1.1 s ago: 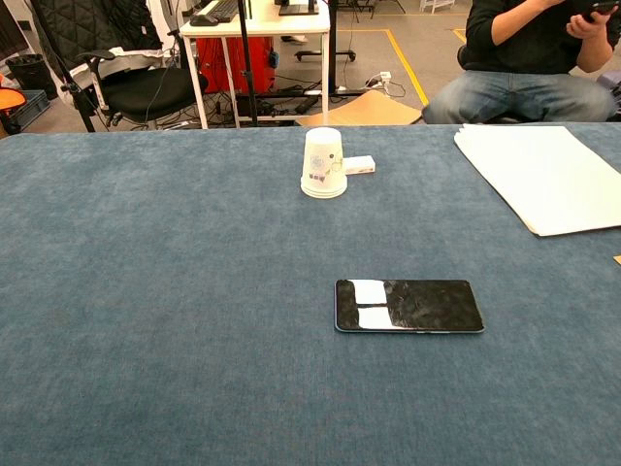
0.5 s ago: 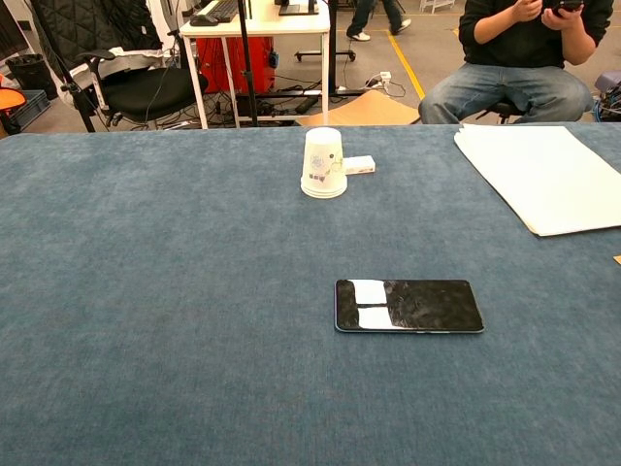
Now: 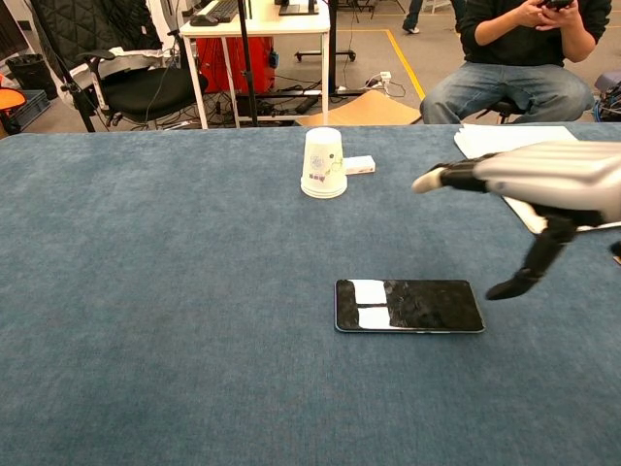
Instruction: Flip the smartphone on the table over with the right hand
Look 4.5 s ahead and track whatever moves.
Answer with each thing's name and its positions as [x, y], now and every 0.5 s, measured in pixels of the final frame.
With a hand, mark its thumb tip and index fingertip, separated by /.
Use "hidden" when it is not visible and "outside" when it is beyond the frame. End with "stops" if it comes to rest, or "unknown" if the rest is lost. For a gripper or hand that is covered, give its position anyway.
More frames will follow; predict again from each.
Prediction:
light blue smartphone: [408, 306] [408, 306] [408, 306] [408, 307] [400, 299] [384, 247] [362, 260] [365, 296] [388, 331] [387, 335]
right robot hand: [488, 295]/[414, 187] [412, 326]/[348, 236] [383, 346]/[327, 269] [380, 347]/[336, 278] [364, 322]/[336, 259] [350, 227]/[340, 180] [345, 207]/[334, 201] [353, 232]/[340, 223] [373, 259]/[359, 221] [445, 217]/[422, 133]

